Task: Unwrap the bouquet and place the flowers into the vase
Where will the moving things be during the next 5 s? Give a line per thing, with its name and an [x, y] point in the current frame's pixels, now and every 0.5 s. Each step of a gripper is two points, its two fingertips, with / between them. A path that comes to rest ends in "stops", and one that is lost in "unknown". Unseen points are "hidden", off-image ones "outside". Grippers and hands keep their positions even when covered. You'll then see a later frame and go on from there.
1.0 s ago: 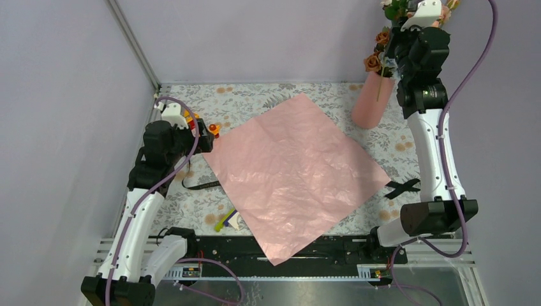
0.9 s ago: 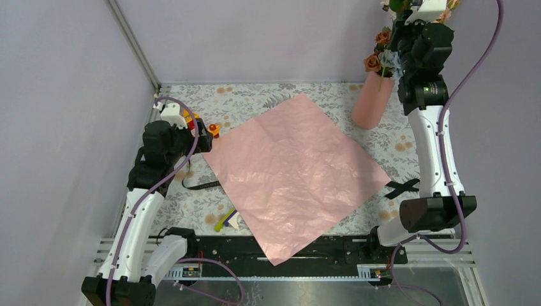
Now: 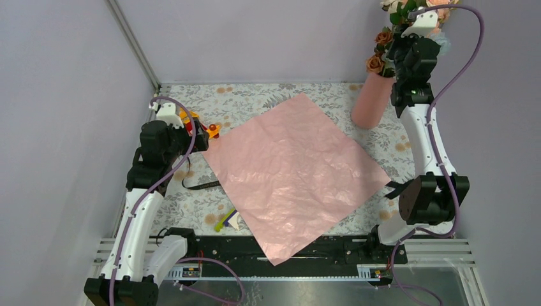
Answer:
peach, white and blue flower bunch: [413, 17] [413, 20] [411, 24] [411, 26] [410, 28] [409, 32] [408, 37] stops
robot's right gripper: [396, 32]/[398, 32] [395, 37]/[396, 37] [392, 41]/[394, 41] [394, 44]/[396, 44] [391, 49]/[392, 49] [387, 56]/[388, 56] [381, 70]/[383, 70] [380, 72]/[382, 72] [377, 72]/[385, 73] [371, 81]/[393, 83] [376, 93]/[401, 97]

